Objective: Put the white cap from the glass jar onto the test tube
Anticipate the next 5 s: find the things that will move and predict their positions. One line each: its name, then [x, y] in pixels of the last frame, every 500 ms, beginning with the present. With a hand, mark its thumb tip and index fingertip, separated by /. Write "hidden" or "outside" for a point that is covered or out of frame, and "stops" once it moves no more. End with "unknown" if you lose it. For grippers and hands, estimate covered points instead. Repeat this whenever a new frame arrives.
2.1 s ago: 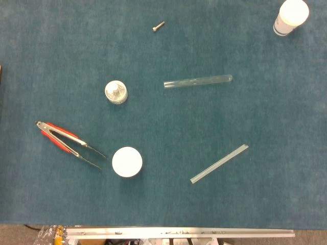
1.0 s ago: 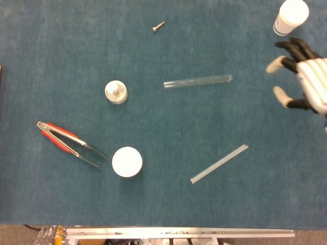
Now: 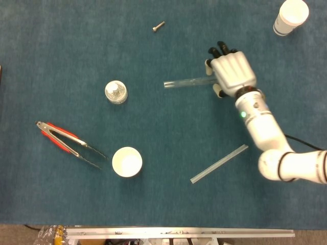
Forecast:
clear test tube: [198, 82] [198, 82] [198, 82] [198, 82] [197, 82] [203, 69] [219, 54] [241, 46] [248, 47] [251, 48] [256, 48]
left robot hand: outside outside outside outside outside [16, 115]/[21, 87] [48, 111]/[56, 86] [79, 105]/[87, 87] [92, 97]/[98, 84] [102, 95]/[108, 83] [111, 93]/[115, 83]
right robot hand: [215, 86]/[209, 73] [202, 89]/[196, 77] [197, 88]/[192, 76] [195, 88]/[191, 78] [194, 86]/[191, 77] [202, 74]/[199, 65] [219, 60]/[217, 50] [242, 53]/[241, 41] [248, 54]/[248, 42] [252, 55]/[251, 44] [256, 55]/[255, 44]

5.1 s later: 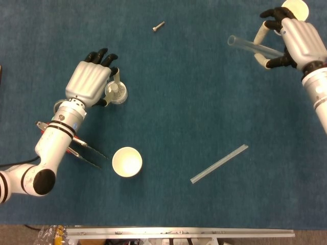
clear test tube: [256, 48] [259, 48] [259, 48] [259, 48] [260, 48] [261, 50] [252, 57] [228, 73] [197, 88] [174, 95] [166, 94]
white cap: [114, 88] [114, 88] [114, 88] [114, 88] [114, 89] [114, 88] [110, 83] [99, 82] [94, 82] [97, 82] [108, 84]
left robot hand: [112, 93]/[117, 83] [114, 92]/[118, 82] [114, 92]/[117, 82] [114, 92]/[117, 83] [114, 93]/[117, 84] [115, 93]/[117, 83] [111, 88]/[113, 79] [101, 88]/[103, 77] [96, 89]/[98, 78] [99, 88]/[100, 78] [110, 90]/[112, 79]
right robot hand: [256, 55]/[256, 44] [259, 55]/[259, 43] [259, 55]/[259, 44] [260, 56]/[259, 44] [261, 56]/[261, 44] [261, 57]/[261, 45] [252, 64]/[252, 52] [228, 79]/[226, 68] [197, 94]/[195, 83] [174, 101]/[172, 90] [166, 99]/[164, 89]

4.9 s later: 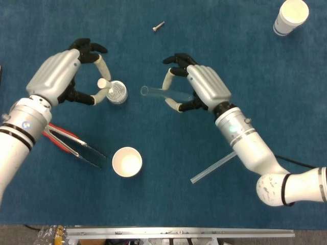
clear test tube: [167, 94] [163, 93] [160, 92] [158, 91] [157, 93] [156, 94] [155, 93] [154, 93] [158, 92] [173, 93] [188, 100]
white cap: [104, 84] [116, 83] [126, 82] [131, 84] [131, 83] [131, 84] [132, 85] [133, 86] [132, 88] [140, 97] [156, 108]
left robot hand: [106, 90]/[108, 79] [118, 90]/[120, 79] [127, 89]/[128, 78] [133, 89]/[134, 79] [133, 89]/[134, 79] [133, 89]/[134, 79] [135, 91]/[136, 80] [135, 91]/[137, 80] [127, 92]/[132, 68] [98, 90]/[106, 47] [63, 83]/[71, 41]
right robot hand: [168, 100]/[165, 89] [163, 98]/[161, 88] [159, 98]/[158, 86] [158, 97]/[156, 86] [156, 99]/[155, 89] [155, 100]/[154, 89] [154, 99]/[152, 88] [153, 99]/[151, 88] [158, 97]/[156, 87] [175, 98]/[173, 88] [190, 105]/[187, 95]

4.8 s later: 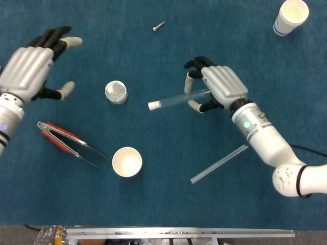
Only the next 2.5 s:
clear test tube: [187, 97] [190, 104] [194, 108] [199, 108] stops
white cap: [154, 105] [158, 113] [161, 119] [164, 119] stops
left robot hand: [72, 84]/[81, 41] [50, 83]/[56, 40] [40, 83]/[44, 41] [41, 85]/[45, 43] [35, 82]/[39, 39] [8, 86]/[9, 44]
right robot hand: [190, 102]/[187, 92] [191, 109]/[187, 100] [192, 114]/[189, 105] [196, 115]/[185, 96] [205, 103]/[192, 75] [271, 82]/[265, 47]

